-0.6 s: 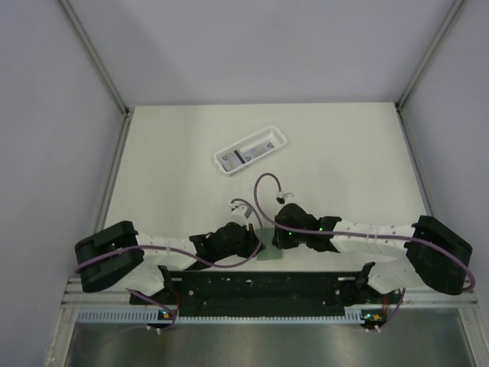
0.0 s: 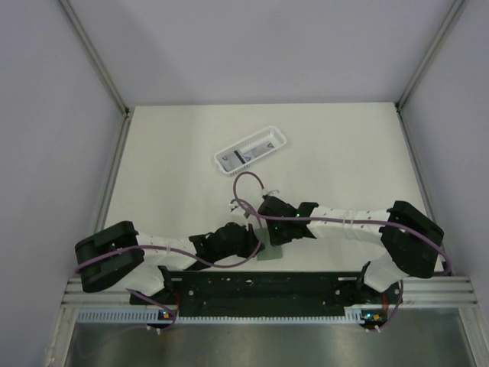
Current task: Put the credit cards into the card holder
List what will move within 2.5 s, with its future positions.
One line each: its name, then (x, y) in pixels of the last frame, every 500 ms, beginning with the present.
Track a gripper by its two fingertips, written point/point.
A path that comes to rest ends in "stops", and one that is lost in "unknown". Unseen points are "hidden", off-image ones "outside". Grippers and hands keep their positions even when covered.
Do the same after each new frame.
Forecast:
robot's left gripper: (263, 246)/(263, 246) (263, 246)/(263, 246) (263, 246)/(263, 246) (250, 234)/(250, 235) (206, 231)/(226, 230) (200, 238)/(223, 235)
robot's right gripper: (272, 242)/(274, 241) (273, 243)/(274, 243) (272, 242)/(274, 242) (283, 229)/(290, 228) (312, 227)/(327, 230) (314, 228)/(334, 233)

